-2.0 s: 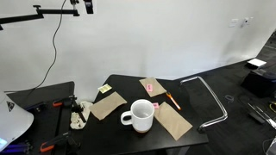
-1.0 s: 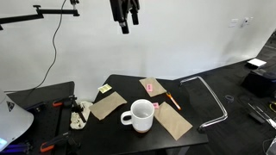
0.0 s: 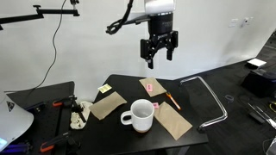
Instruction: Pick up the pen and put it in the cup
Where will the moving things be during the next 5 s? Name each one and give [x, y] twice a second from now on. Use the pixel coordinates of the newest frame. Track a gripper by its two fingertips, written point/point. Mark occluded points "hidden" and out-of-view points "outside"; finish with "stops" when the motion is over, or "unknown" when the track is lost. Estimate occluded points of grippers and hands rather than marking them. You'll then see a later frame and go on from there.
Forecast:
gripper: [152, 67]/[168, 59] [154, 69]/[170, 61] [154, 73]/[170, 66] [158, 83]/[173, 77] [162, 89]/[175, 83] [164, 96]/[177, 90] [165, 99]/[178, 93] [165, 100]/[178, 95] [167, 102]/[179, 96] [170, 102]/[181, 96] [173, 102]/[178, 100]

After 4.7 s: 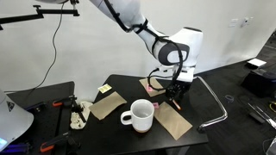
orange pen: [173, 101] [173, 99] [173, 98] [169, 81] [164, 64] [157, 58] [157, 59] [170, 59] [176, 54] [164, 45] [158, 46]
gripper: [171, 102]/[180, 98] [175, 102]/[178, 100] [173, 99]/[175, 98] [169, 83]/[171, 83] [165, 66]/[166, 65] [157, 58]/[159, 58] [158, 60]/[160, 60] [171, 60]/[173, 60] [176, 54]/[178, 54] [164, 45]/[167, 45] [158, 47]/[161, 47]

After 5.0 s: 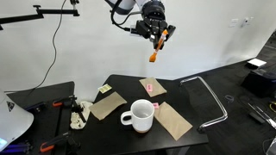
orange pen: [158, 46] [158, 58] [154, 63] [150, 68] [147, 70] [145, 77] [149, 83] [153, 90] [155, 95] [154, 95] [149, 97]
gripper: [158, 47]/[161, 47] [158, 58]/[161, 59] [150, 67]/[153, 68] [149, 69]/[152, 69] [146, 71]/[149, 71] [144, 77]/[148, 77] [151, 90]/[154, 90] [154, 95]/[156, 95] [155, 96]/[158, 96] [153, 96]/[156, 96] [149, 98]/[152, 98]

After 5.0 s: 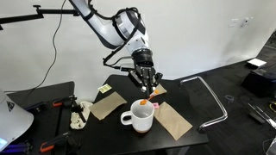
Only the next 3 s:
orange pen: [149, 97] [146, 100] [144, 104] [143, 108] [141, 115] [143, 115] [144, 115]
gripper: [149, 98]/[152, 98] [146, 101]/[149, 101] [144, 104]/[147, 104] [143, 107]/[145, 107] [137, 106]/[151, 106] [134, 101]/[156, 101] [140, 89]/[163, 88]

